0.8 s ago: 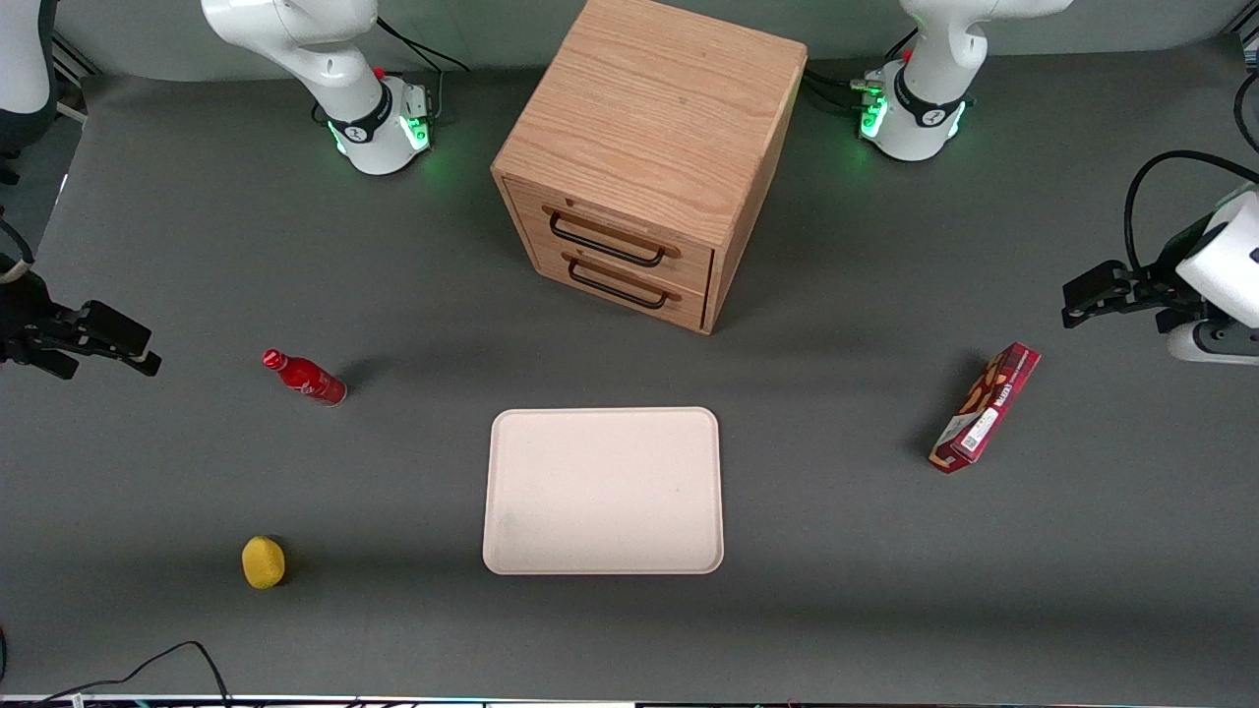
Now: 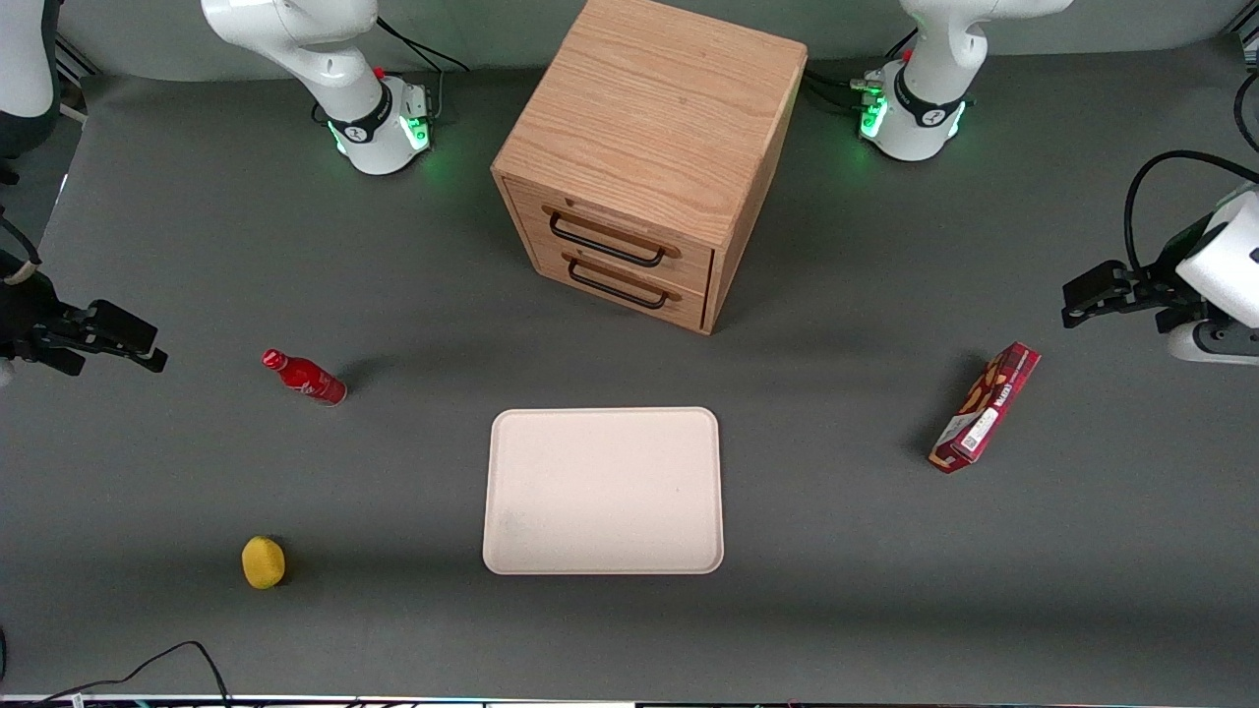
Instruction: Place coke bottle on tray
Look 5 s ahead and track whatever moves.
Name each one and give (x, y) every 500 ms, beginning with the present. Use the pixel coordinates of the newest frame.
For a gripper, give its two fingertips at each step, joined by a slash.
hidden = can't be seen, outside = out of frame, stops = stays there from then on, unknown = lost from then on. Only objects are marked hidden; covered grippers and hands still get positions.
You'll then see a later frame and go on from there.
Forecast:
red coke bottle: (307, 378) (307, 378) (307, 378) (307, 378) (307, 378) (307, 378) (307, 378) (307, 378) (307, 378) (317, 384) (335, 396)
gripper: (85, 369)/(162, 366) (108, 367)/(182, 363) (118, 365)/(191, 362) (121, 365)/(194, 361) (128, 363)/(200, 359) (198, 360)/(260, 355) (223, 361)/(277, 352) (240, 364)/(288, 357) (261, 368)/(295, 364) (271, 368)/(289, 366) (291, 382)/(311, 380)

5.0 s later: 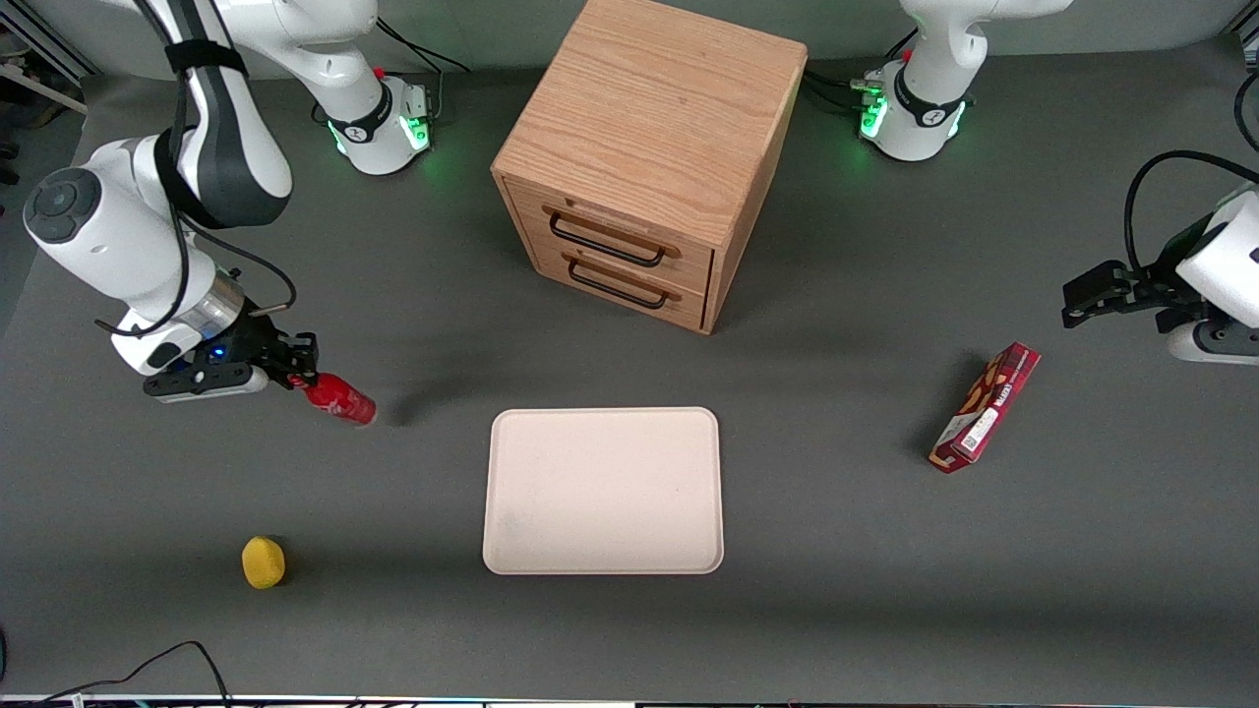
red coke bottle: (336, 397) (432, 443) (502, 495) (508, 513) stops
gripper: (295, 385)/(315, 383) (374, 439)/(395, 436) (468, 489)/(488, 488) (487, 517)/(507, 516) (478, 520)/(498, 519) (444, 513)/(506, 511) (321, 465)/(393, 468) (194, 413)/(272, 413) (123, 365)/(202, 364) (87, 365)/(166, 364) (69, 361)/(151, 359)

